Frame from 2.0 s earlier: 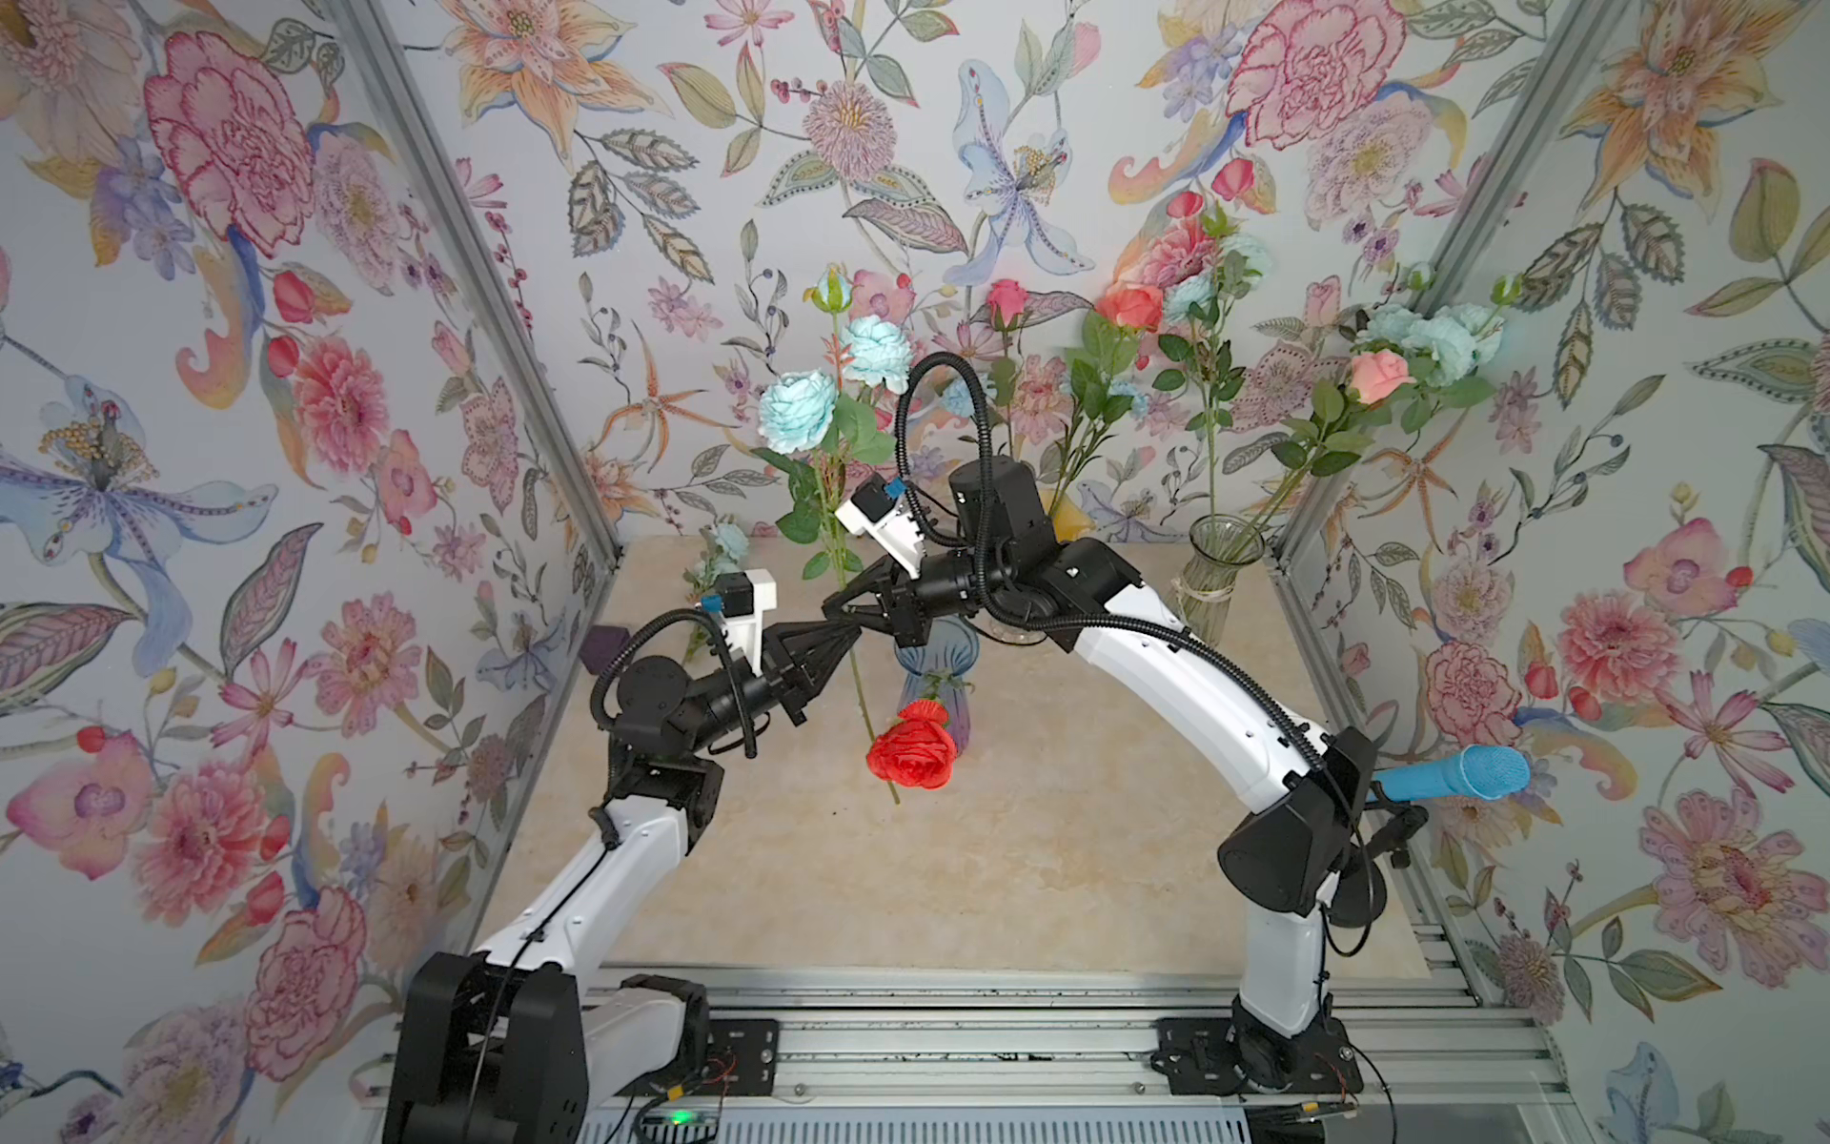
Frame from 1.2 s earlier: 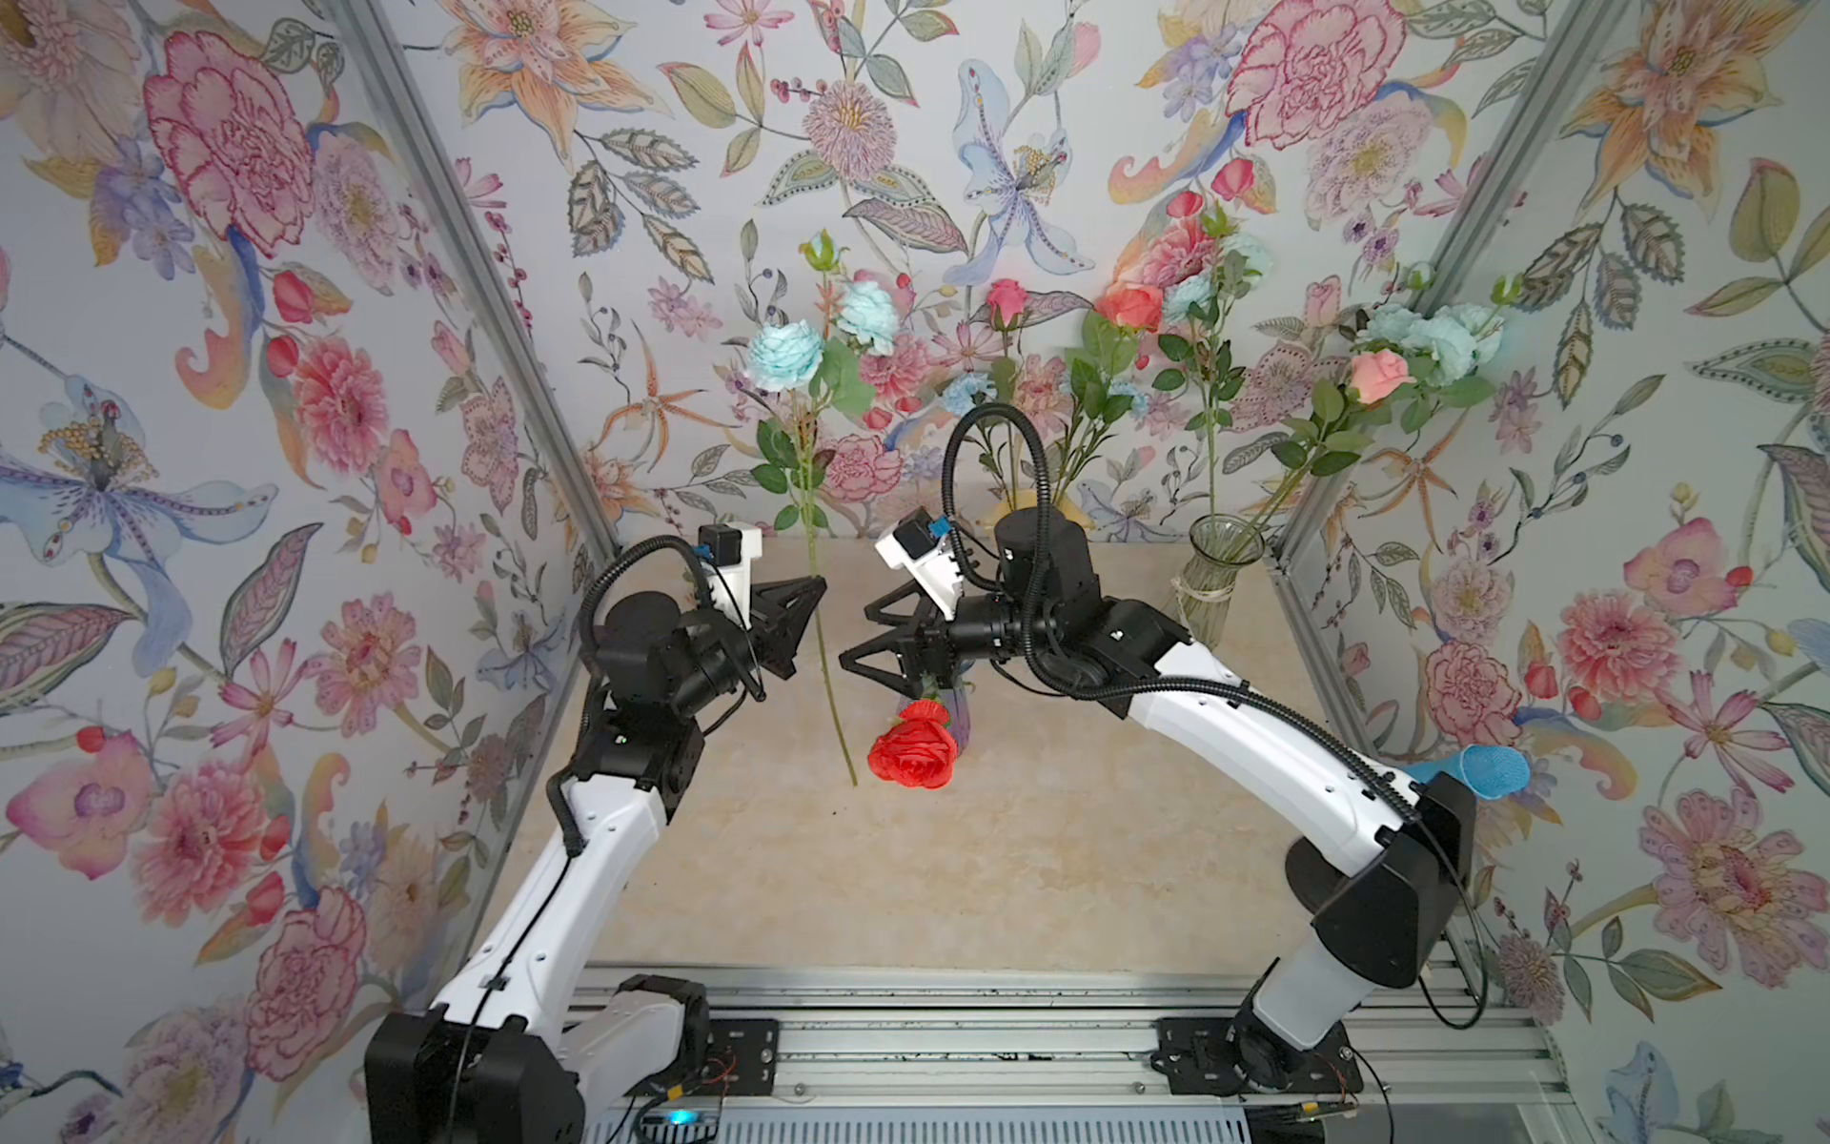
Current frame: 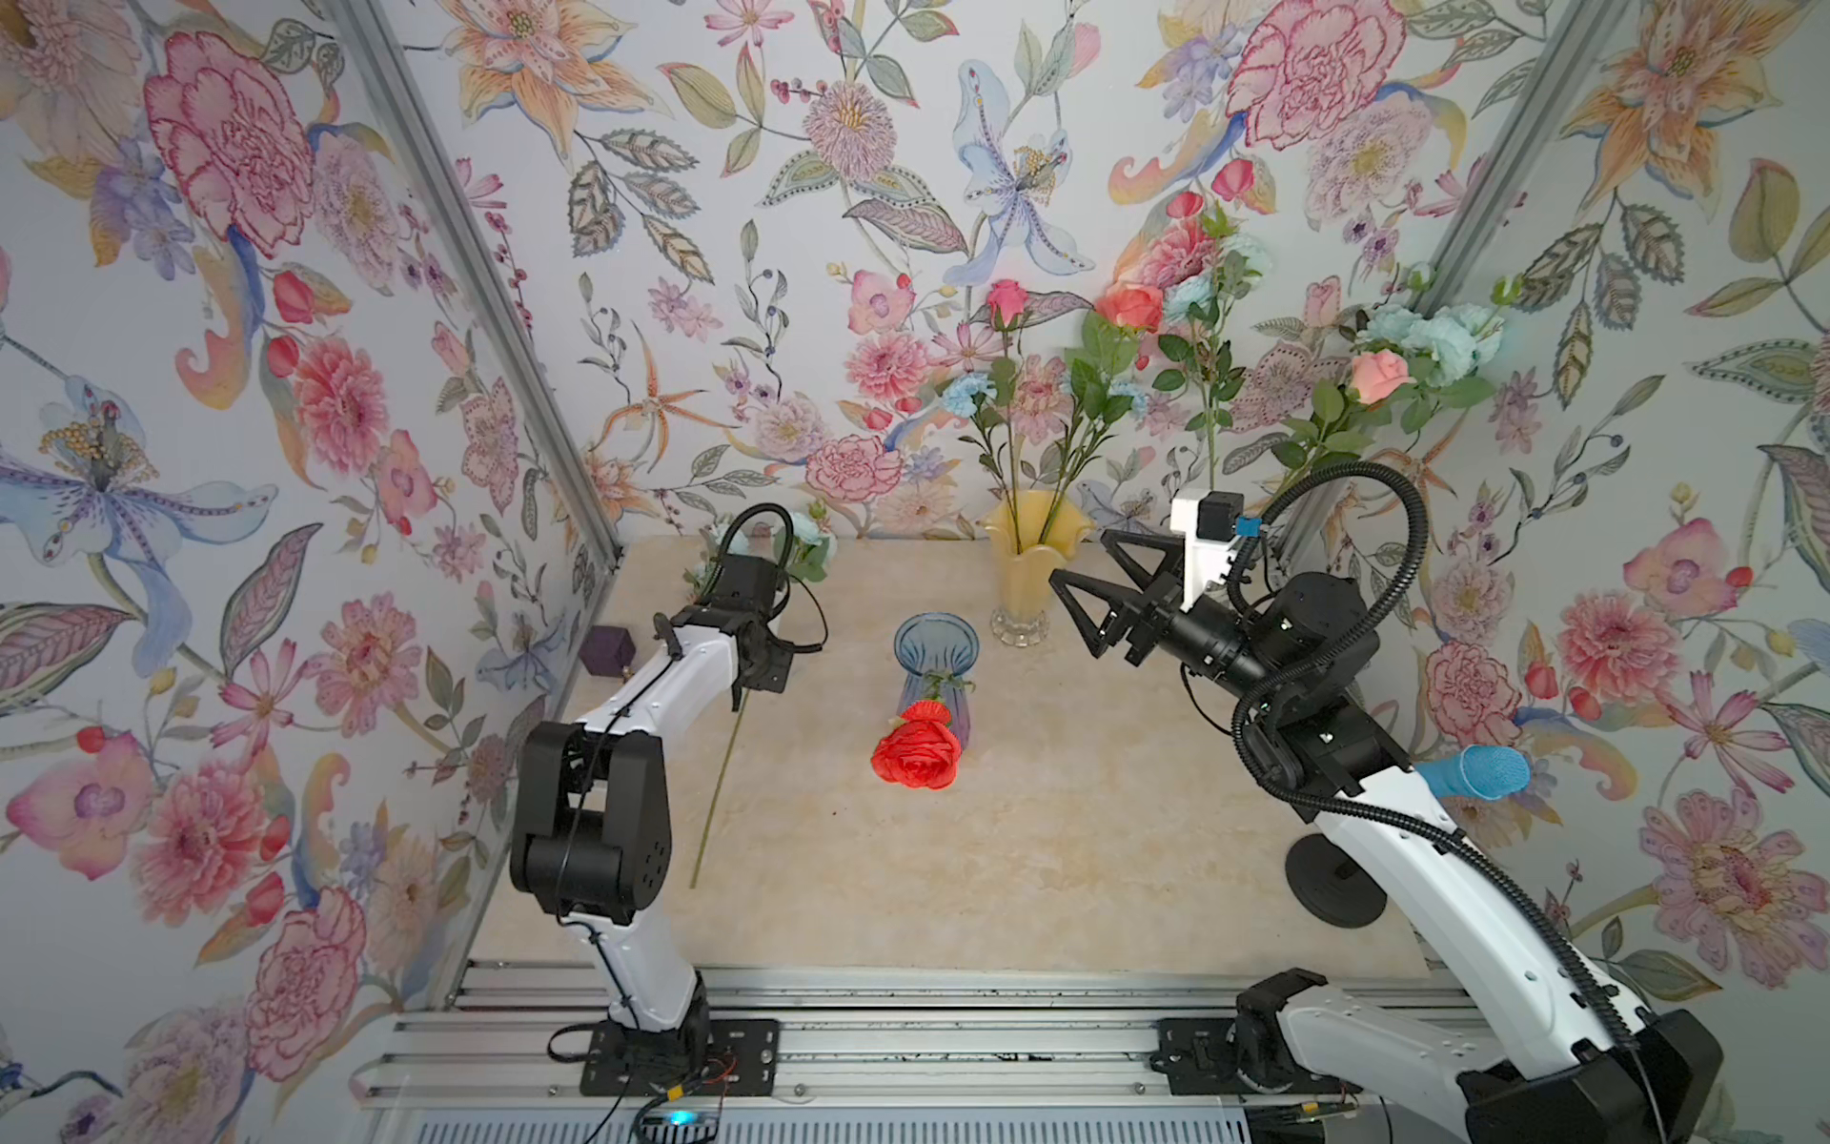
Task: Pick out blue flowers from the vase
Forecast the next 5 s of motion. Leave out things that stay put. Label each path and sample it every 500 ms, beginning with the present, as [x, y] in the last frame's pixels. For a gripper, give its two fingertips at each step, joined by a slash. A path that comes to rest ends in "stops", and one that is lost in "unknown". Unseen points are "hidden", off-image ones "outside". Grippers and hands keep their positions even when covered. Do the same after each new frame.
blue-purple glass vase: [935, 681] [935, 681] [935, 681] [935, 681] [935, 681] [935, 681] [935, 681] [935, 681] [935, 681] [932, 684] [843, 626]
red rose: [918, 735] [918, 735] [918, 735] [918, 735] [918, 735] [918, 735] [918, 735] [918, 735] [918, 735] [912, 746] [949, 672]
robot's left gripper: [755, 667]/[759, 667] [743, 688]/[747, 689] [732, 674]/[735, 675] [722, 672]/[747, 677] [755, 579]/[805, 581] [844, 587]/[889, 593] [868, 590]/[907, 598] [914, 600]/[941, 610] [893, 618]/[921, 629] [904, 637]/[921, 643] [823, 593]/[834, 595]

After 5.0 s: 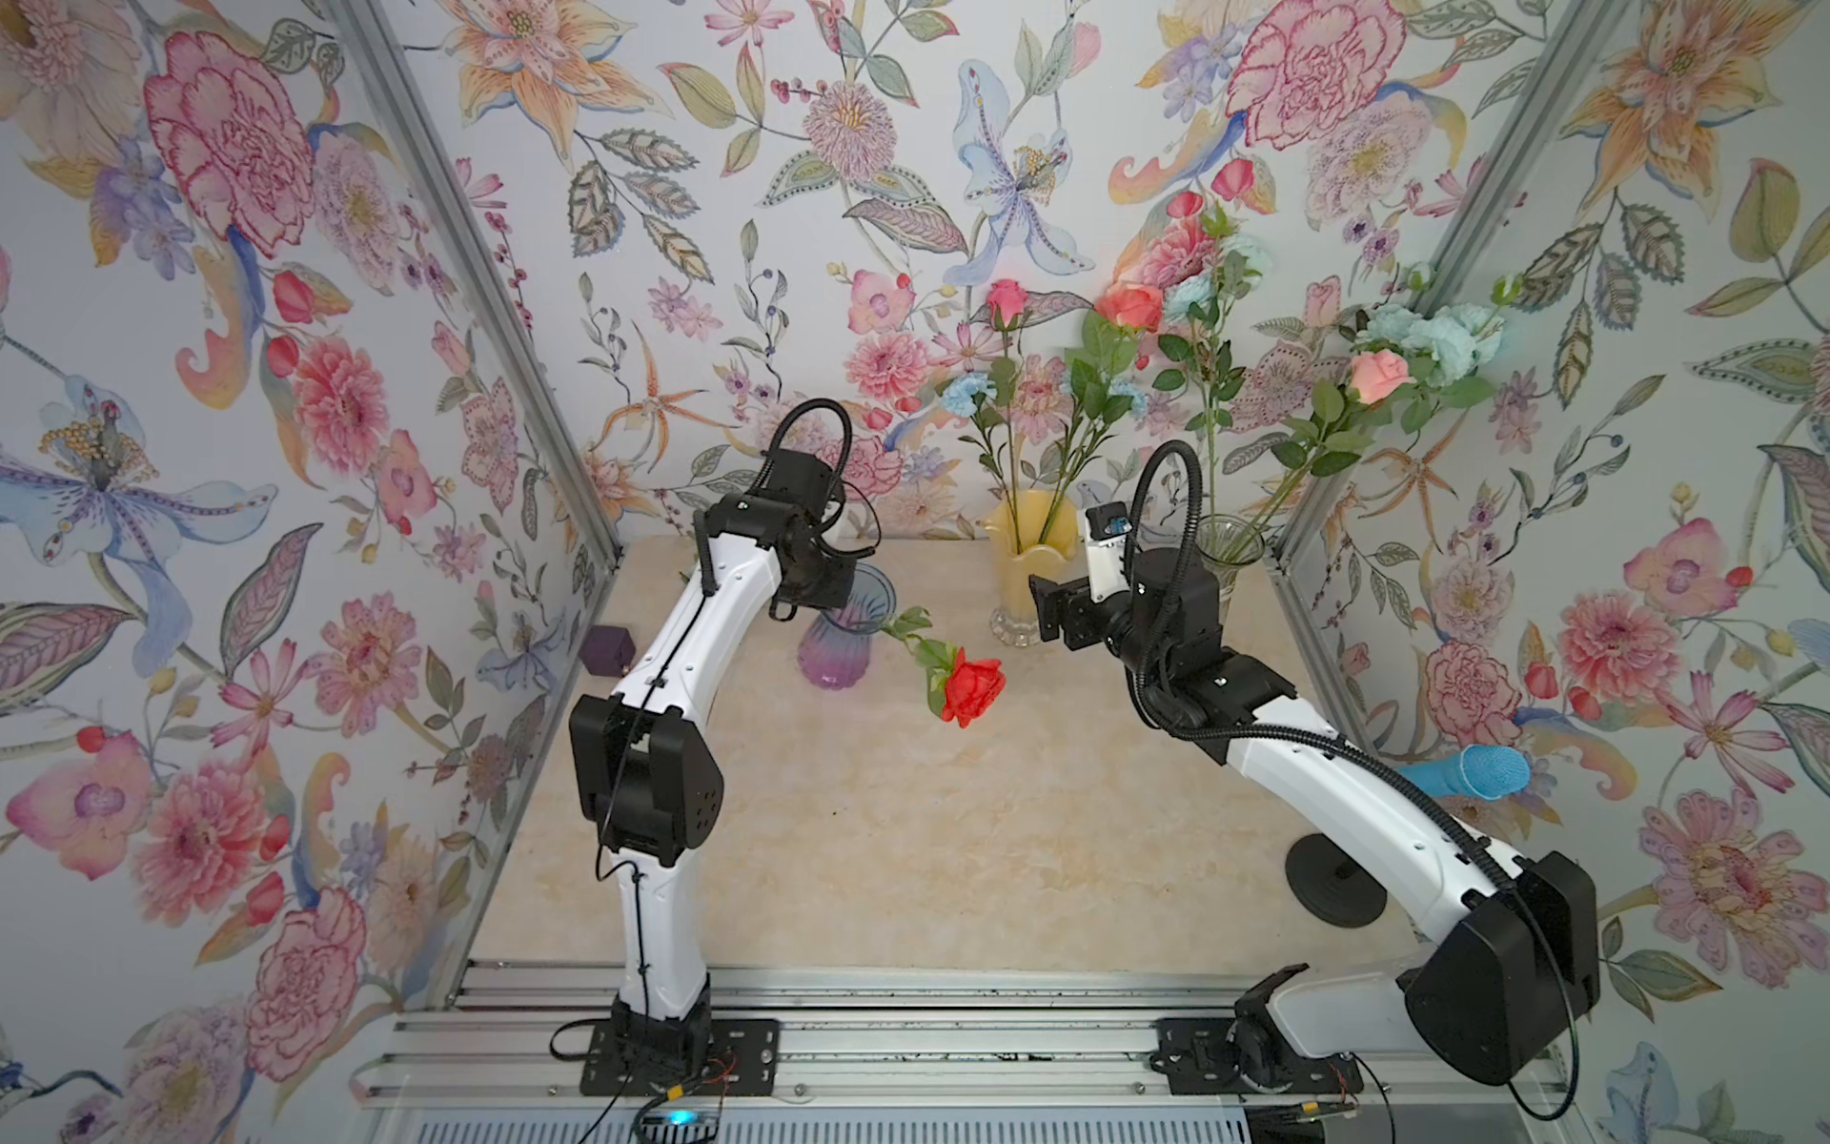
blue-purple glass vase: [843, 626] [801, 591] [821, 599] [824, 603] [817, 593] [803, 628] [796, 660] stops
red rose: [949, 672] [872, 665] [864, 679] [867, 669] [866, 650] [878, 671] [894, 661] [905, 623] stops
robot's left gripper: [823, 593]/[834, 595] [767, 571]/[775, 571] [795, 583]/[802, 582] [788, 597]/[794, 595] [788, 571]/[794, 569] [770, 611]/[777, 609] [772, 643]/[780, 640] [746, 609]/[780, 596] [715, 516]/[778, 509] [723, 692]/[793, 689] [756, 742]/[815, 739]
robot's right gripper: [1033, 579]/[1103, 557] [1032, 580]/[1101, 558] [1036, 578]/[1107, 556] [1068, 575]/[1139, 559] [1092, 567]/[1162, 558] [1088, 570]/[1155, 562] [1107, 566]/[1169, 563] [1108, 568]/[1168, 566] [1107, 567]/[1167, 566] [1092, 580]/[1152, 582] [1067, 578]/[1130, 574]

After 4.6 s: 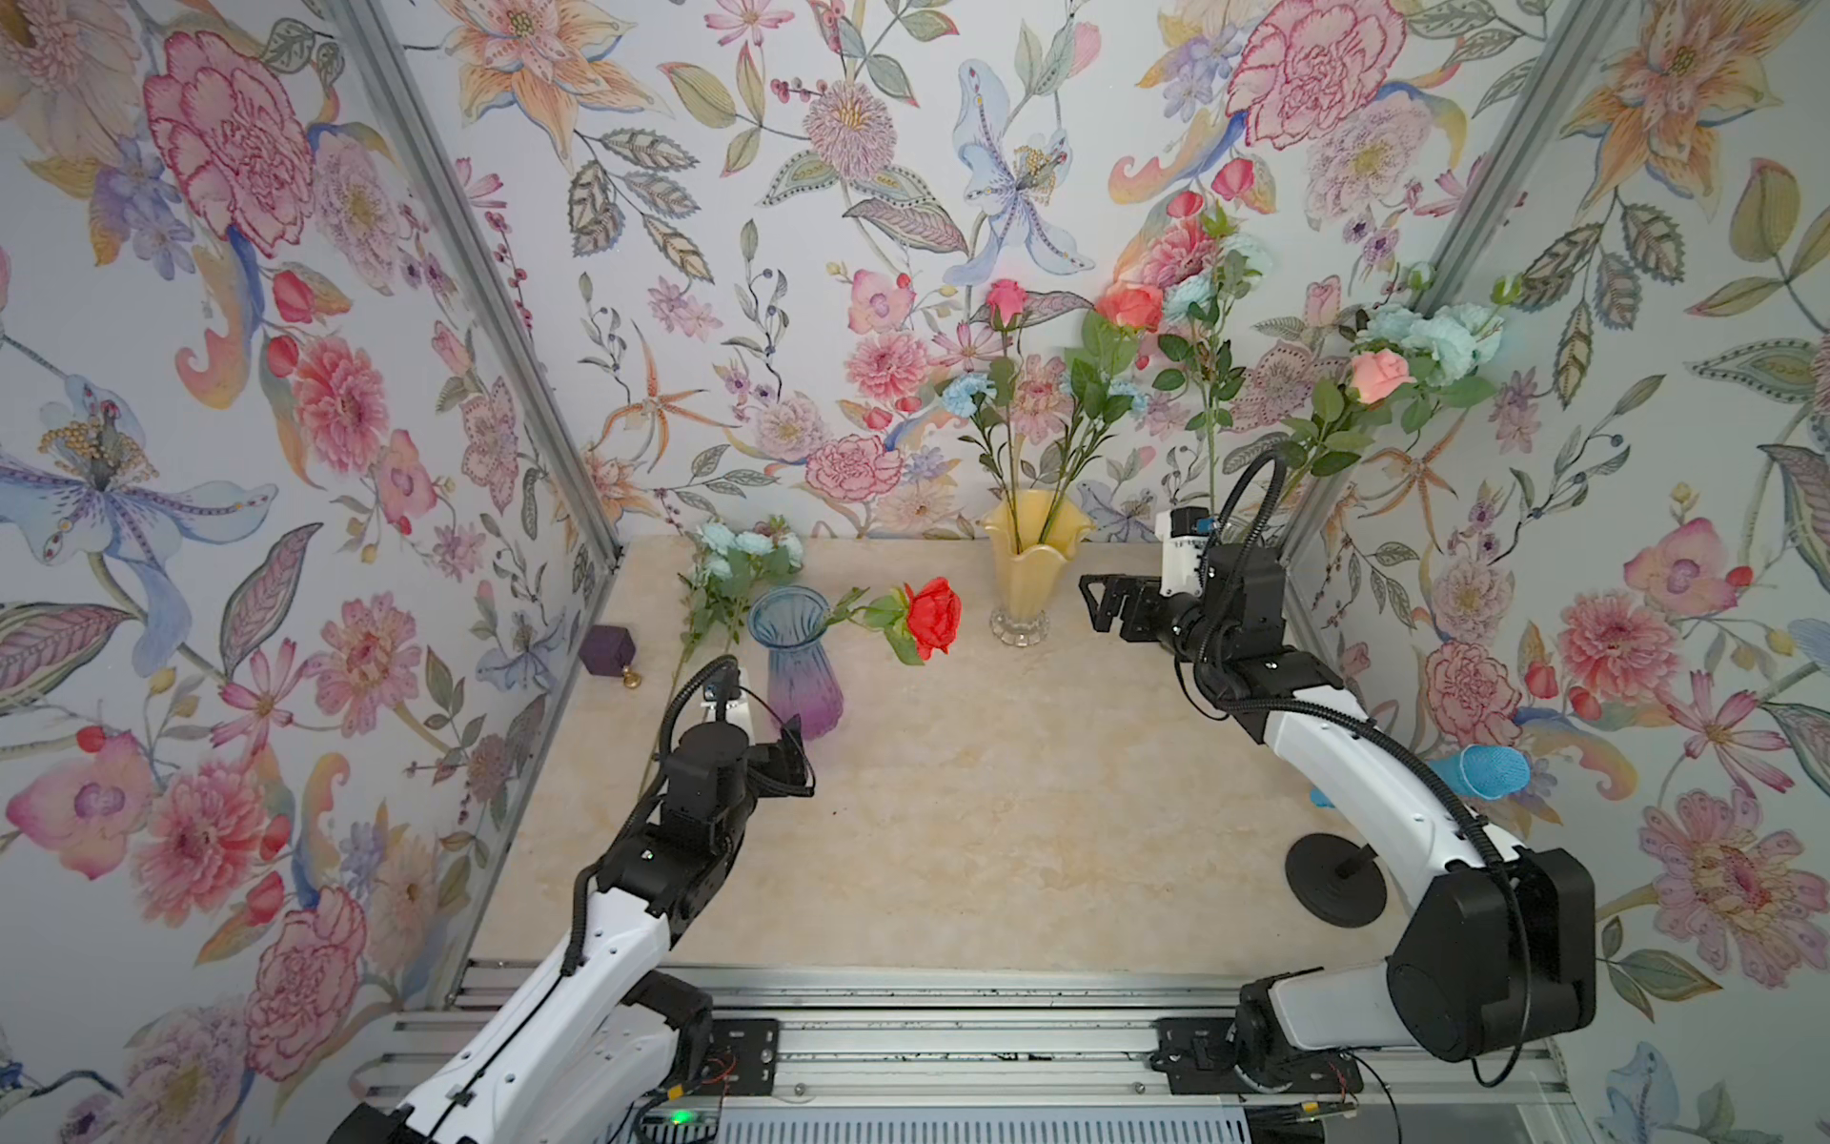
blue-purple glass vase: [798, 664] [801, 659] [804, 655] [822, 629] [841, 603] stops
red rose: [906, 618] [908, 618] [909, 618] [920, 611] [933, 584] [936, 572] [936, 573] [939, 570] [934, 573] stops
yellow ruffled vase: [1032, 563] [1032, 563] [1032, 563] [1032, 563] [1031, 563] [1029, 563] [1028, 565] [1028, 566] [1036, 573] [1051, 609] [1058, 658]
light blue carnation: [987, 458] [987, 458] [987, 458] [987, 458] [987, 458] [987, 458] [982, 461] [977, 467] [985, 475] [993, 512] [993, 561]
pink rosebud: [1009, 395] [1009, 395] [1009, 395] [1009, 395] [1009, 395] [1009, 395] [1000, 397] [985, 402] [984, 411] [1000, 442] [992, 488]
coral rose: [1098, 389] [1098, 389] [1098, 389] [1098, 389] [1098, 389] [1098, 389] [1091, 387] [1081, 383] [1083, 388] [1093, 417] [1092, 457]
light blue carnation: [1081, 452] [1081, 452] [1081, 452] [1081, 452] [1081, 452] [1081, 452] [1074, 448] [1064, 443] [1067, 450] [1080, 485] [1081, 529]
robot's left gripper: [731, 723]/[798, 720] [757, 742]/[815, 737] [782, 716]/[835, 713] [795, 694]/[843, 691] [817, 646]/[862, 644] [825, 637]/[871, 636] [831, 649]/[890, 658] [809, 725]/[866, 730] [815, 724]/[871, 727] [818, 720]/[874, 724] [824, 709]/[880, 714]
robot's right gripper: [1082, 581]/[1142, 582] [1066, 579]/[1129, 576] [1064, 579]/[1127, 576] [1070, 550]/[1131, 554] [1070, 533]/[1122, 542] [1057, 530]/[1095, 539] [1060, 533]/[1084, 539] [1069, 531]/[1074, 533] [1082, 542]/[1087, 543] [1091, 574]/[1097, 575] [1109, 637]/[1115, 639]

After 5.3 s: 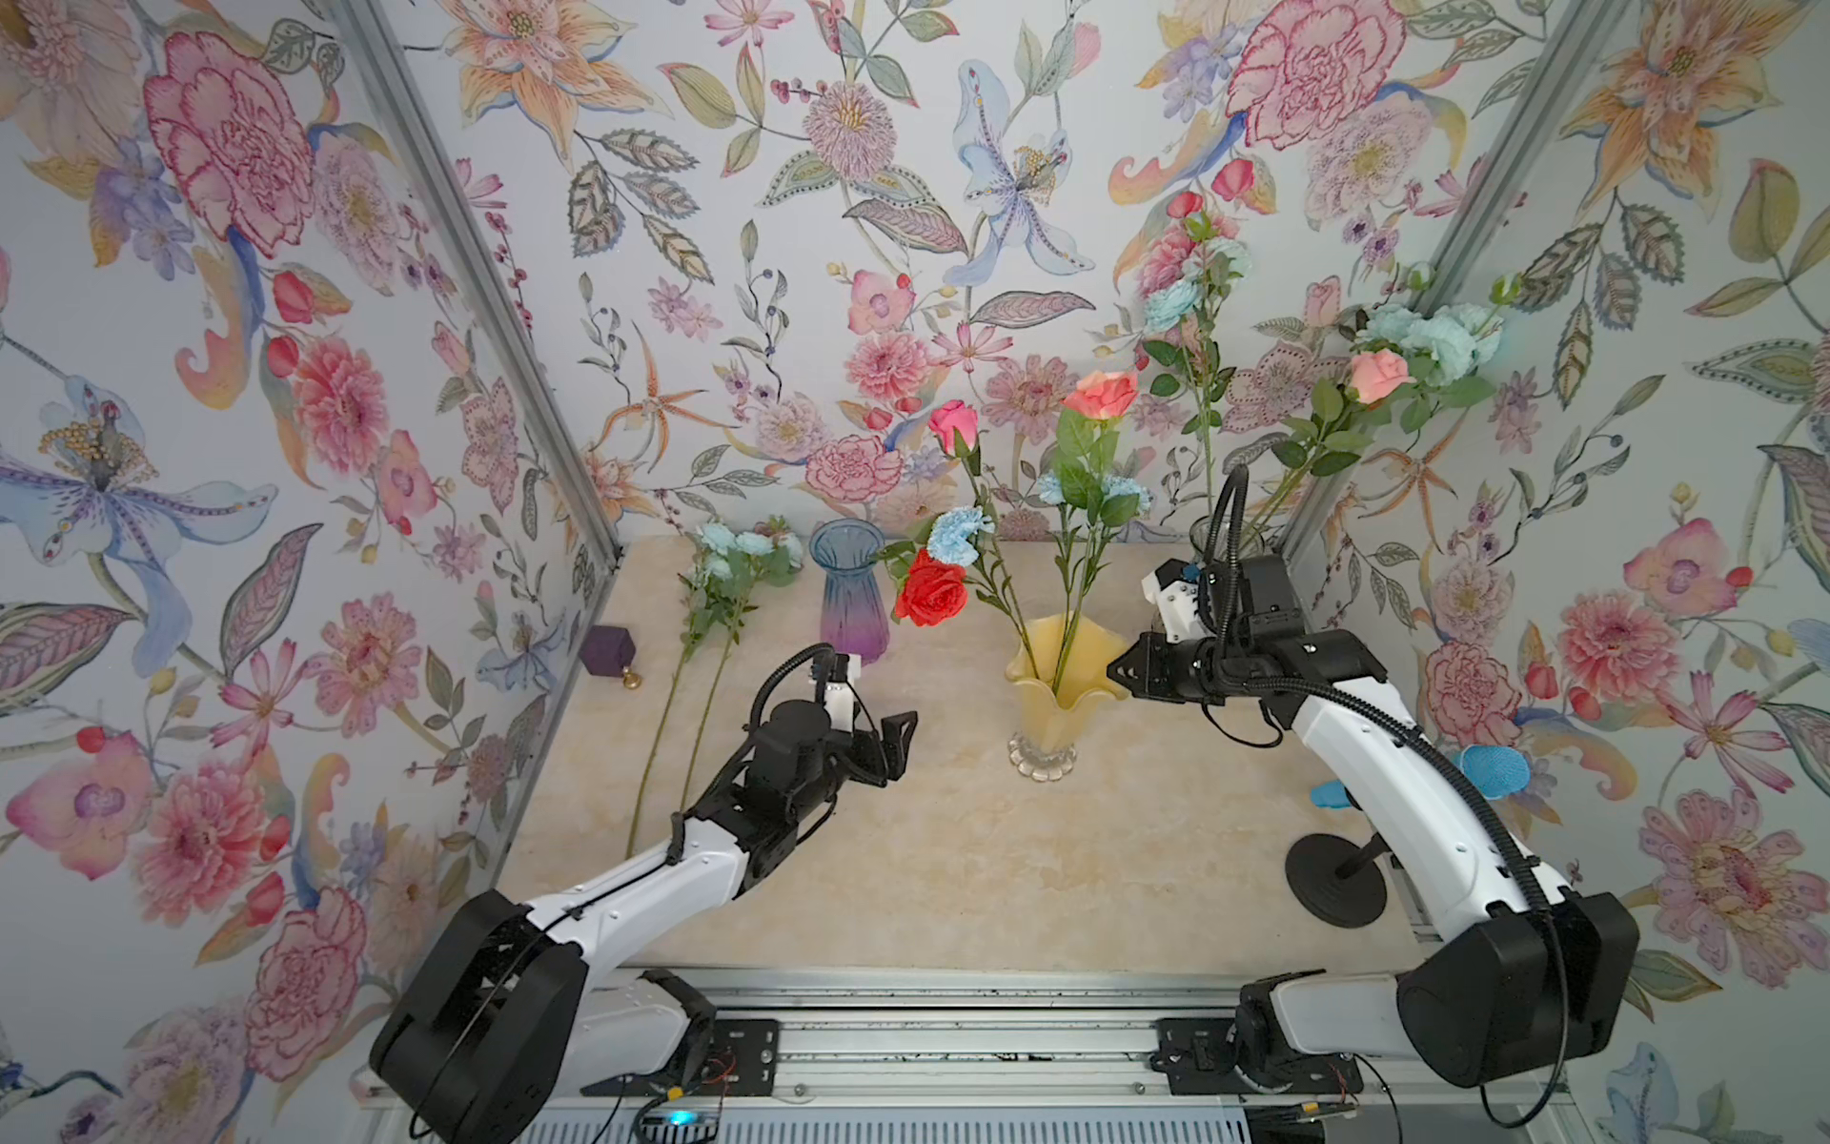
light blue carnation: [987, 595] [982, 603] [977, 612] [975, 615] [975, 615] [975, 615] [977, 611] [989, 601] [1016, 544] [1055, 461] [1012, 520]
robot's left gripper: [861, 707]/[916, 717] [871, 704]/[925, 716] [869, 693]/[924, 705] [840, 682]/[898, 692] [835, 681]/[893, 691] [835, 681]/[893, 691] [835, 681]/[893, 691] [835, 681]/[893, 690] [851, 669]/[909, 687] [906, 464]/[974, 509] [948, 589]/[986, 634]
robot's right gripper: [1109, 671]/[1114, 672] [1085, 686]/[1103, 687] [1117, 648]/[1147, 640] [1014, 647]/[1023, 639] [1000, 635]/[1012, 626] [993, 642]/[1003, 633] [989, 636]/[997, 628] [996, 632]/[997, 631] [1021, 573]/[1022, 572] [1048, 470]/[1050, 469] [992, 573]/[993, 572]

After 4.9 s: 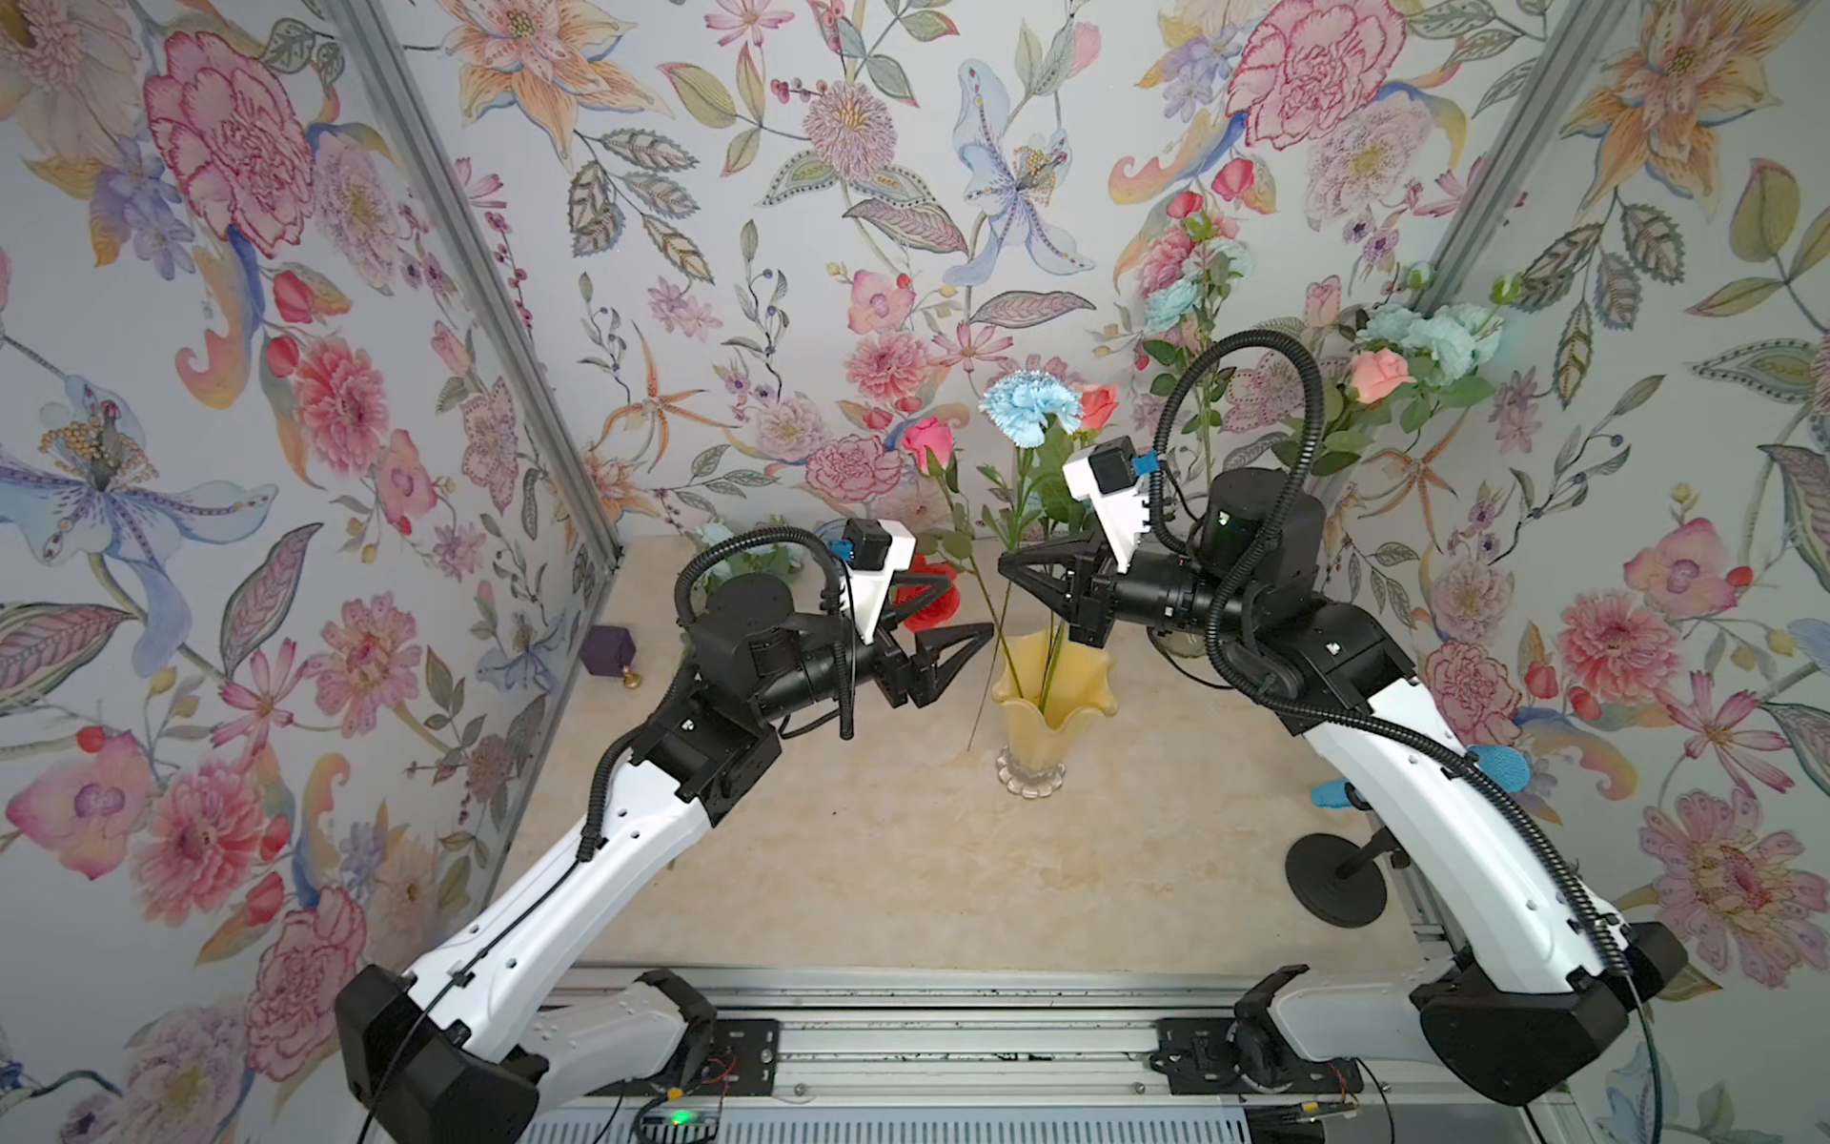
light blue carnation: [1015, 518] [989, 537] [963, 555] [958, 555] [933, 560] [813, 613] [823, 704] [820, 749] [795, 772] stops
robot's left gripper: [948, 582]/[989, 627] [960, 611]/[978, 647] [971, 632]/[975, 643] [974, 637]/[975, 639] [954, 635]/[955, 637] [837, 675]/[838, 676] [843, 752]/[845, 752] [824, 778]/[826, 777] [798, 792]/[800, 791] [799, 791]/[802, 791] [788, 706]/[836, 706]
robot's right gripper: [1000, 564]/[1001, 563] [972, 598]/[973, 597] [959, 610]/[959, 609] [956, 613]/[956, 611] [971, 635]/[980, 599] [1041, 613]/[1066, 566] [1053, 601]/[1079, 557] [1057, 601]/[1083, 557] [1072, 604]/[1098, 560] [1087, 602]/[1116, 561] [1117, 589]/[1152, 560]

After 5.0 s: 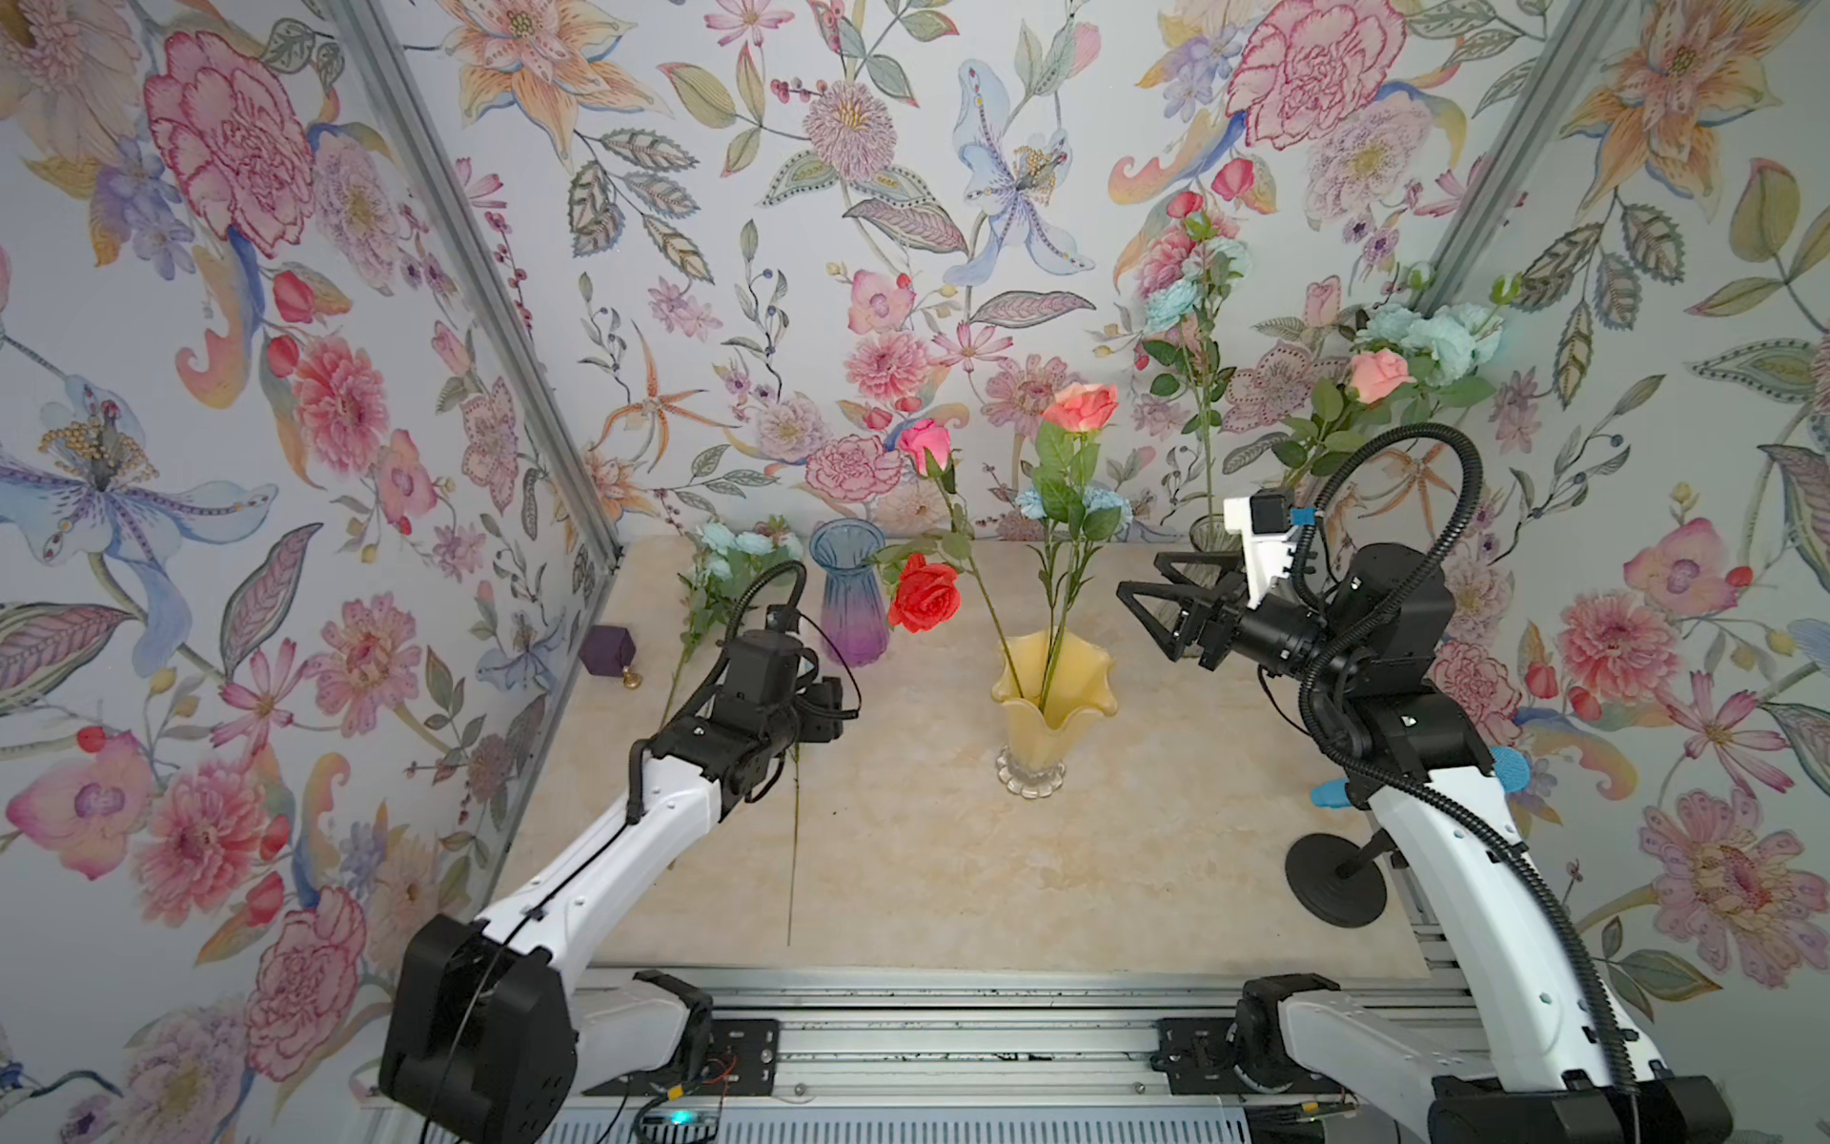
robot's left gripper: [791, 689]/[840, 690] [756, 687]/[807, 682] [758, 670]/[808, 667] stops
robot's right gripper: [1121, 587]/[1155, 560] [1121, 572]/[1151, 566] [1088, 589]/[1116, 584] [1066, 598]/[1098, 591] [1056, 617]/[1091, 604] [1053, 619]/[1091, 605] [1057, 625]/[1090, 613] [1055, 587]/[1077, 579] [1035, 607]/[1052, 602] stops

